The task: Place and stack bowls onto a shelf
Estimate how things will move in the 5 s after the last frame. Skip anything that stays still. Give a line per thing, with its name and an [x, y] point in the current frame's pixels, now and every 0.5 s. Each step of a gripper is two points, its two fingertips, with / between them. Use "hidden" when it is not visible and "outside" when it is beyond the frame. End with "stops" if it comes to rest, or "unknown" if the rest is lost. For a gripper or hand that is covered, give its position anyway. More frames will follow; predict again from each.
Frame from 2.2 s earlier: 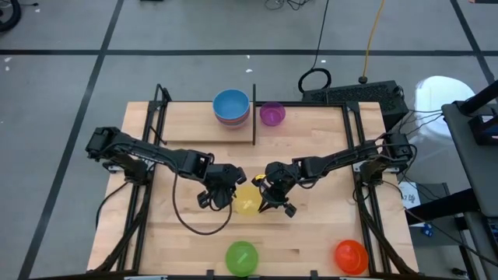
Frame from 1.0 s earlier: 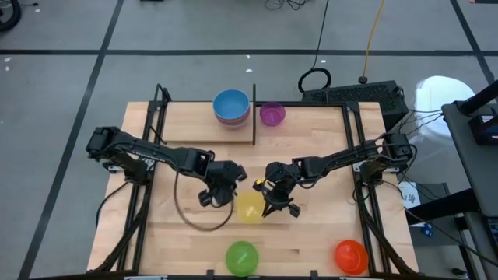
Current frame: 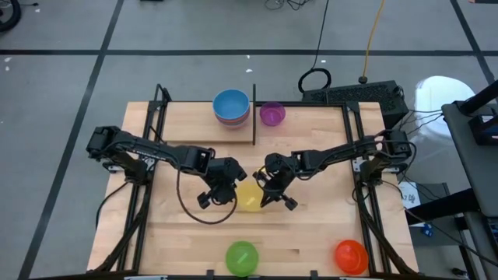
yellow bowl: [249, 195] [249, 199] [250, 204] [249, 205] [251, 207] [251, 208] [251, 208] [240, 201] [227, 193] [219, 187] hidden
robot's left gripper: [236, 199]/[233, 201] [237, 193]/[234, 196] [238, 199]/[234, 200] [238, 199]/[234, 201] [239, 203]/[236, 204] [238, 204]/[237, 204] [238, 203]/[238, 204] [235, 200]/[235, 200] [219, 201]/[219, 201] [208, 186]/[208, 186] [200, 152]/[200, 152]
robot's right gripper: [260, 207]/[260, 207] [261, 209]/[261, 209] [264, 214]/[264, 214] [262, 213]/[262, 213] [263, 213]/[263, 213] [264, 213]/[264, 213] [264, 213]/[263, 213] [263, 210]/[260, 207] [267, 200]/[265, 196] stops

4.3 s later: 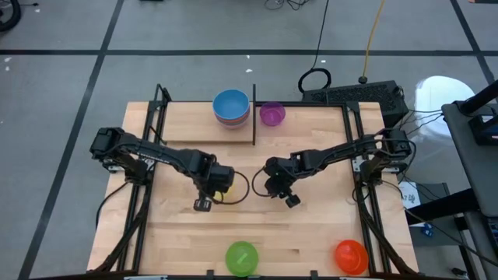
yellow bowl: [219, 187] hidden hidden hidden [181, 118] [181, 119] [181, 121] stops
robot's left gripper: [213, 195]/[213, 195] [207, 166]/[207, 166] [199, 138]/[199, 138] [193, 124]/[193, 124] [193, 118]/[193, 118] [190, 124]/[190, 124] [194, 126]/[194, 127] [195, 125]/[197, 127] [201, 149]/[202, 152] [215, 183]/[216, 186] [226, 216]/[229, 218]
robot's right gripper: [270, 199]/[268, 195] [271, 199]/[268, 195] [268, 198]/[266, 195] [268, 199]/[266, 195] [268, 198]/[266, 195] [268, 198]/[266, 195] [268, 197]/[266, 194] [264, 194]/[262, 190] [266, 163]/[266, 158] [290, 144]/[290, 138] [303, 143]/[303, 138]

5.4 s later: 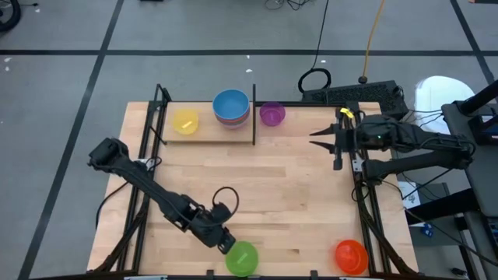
green bowl: [242, 258] [242, 258] [242, 258] [242, 253] [242, 245] [241, 237] [219, 201] [182, 145] [180, 133] [178, 121] [181, 121]
robot's left gripper: [230, 236]/[232, 239] [230, 239]/[232, 242] [232, 240]/[234, 243] [236, 244]/[237, 247] [235, 243]/[237, 245] [236, 236]/[236, 236] [211, 193]/[211, 193] [169, 142]/[170, 142] [156, 122]/[156, 122] [164, 117]/[164, 117] [172, 115]/[172, 115]

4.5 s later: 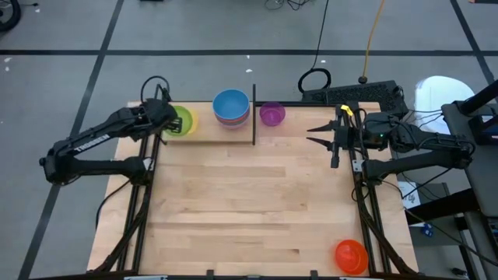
green bowl: [178, 121] [181, 121] [183, 121] [186, 121] [189, 123] [191, 124] [191, 124] [191, 124] [191, 124] [190, 123] [187, 123]
robot's left gripper: [164, 117]/[164, 117] [172, 115]/[172, 115] [171, 116]/[173, 116] [184, 113]/[186, 113] [193, 120]/[194, 120] [199, 136]/[199, 138] [186, 134]/[188, 135] [179, 127]/[179, 127] [155, 121]/[155, 121] [147, 131]/[147, 131] [147, 132]/[147, 132]
robot's right gripper: [307, 137]/[307, 131] [307, 137]/[307, 131] [307, 137]/[307, 131] [309, 130]/[310, 124] [319, 146]/[319, 140] [330, 186]/[328, 181] [307, 159]/[307, 154] [291, 136]/[291, 135] [281, 123]/[281, 123] [265, 132]/[265, 132] [256, 129]/[256, 129]

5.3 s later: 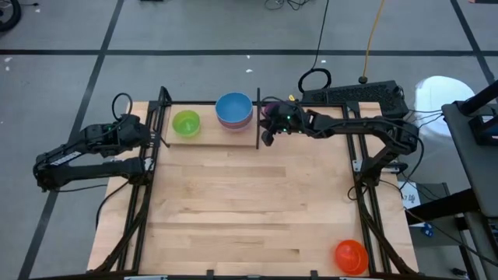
robot's left gripper: [147, 132]/[147, 132] [146, 131]/[146, 131] [159, 139]/[159, 139] [179, 156]/[179, 156] [198, 172]/[198, 172] [203, 183]/[203, 183] stops
robot's right gripper: [257, 123]/[257, 123] [257, 117]/[257, 117] [282, 135]/[282, 135] [338, 174]/[338, 174] [347, 198]/[347, 198] [350, 223]/[348, 219] [348, 239]/[345, 235] [349, 248]/[346, 243] [347, 245]/[344, 240] stops

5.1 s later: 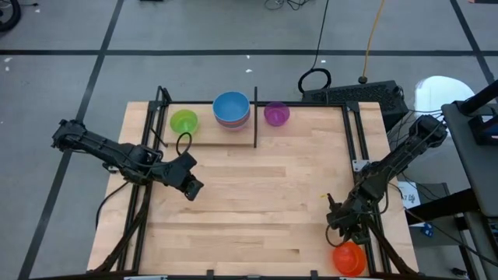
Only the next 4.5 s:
orange bowl: [349, 258] [342, 250] [335, 242] [301, 218] [287, 205] [285, 203] [281, 193] [277, 197] [271, 201] [262, 198]
robot's left gripper: [204, 185]/[204, 186] [204, 185]/[204, 186] [204, 185]/[204, 186] [207, 186]/[208, 187] [233, 198]/[233, 199] [243, 202]/[243, 203] [250, 193]/[249, 197] [248, 189]/[248, 194] [245, 194]/[243, 198] [241, 196]/[238, 199]
robot's right gripper: [345, 243]/[342, 239] [347, 244]/[344, 240] [328, 236]/[327, 235] [294, 207]/[294, 207] [279, 192]/[279, 192] [279, 192]/[279, 192] [277, 182]/[277, 182] [273, 187]/[273, 187] [262, 192]/[262, 192] [257, 189]/[257, 189]

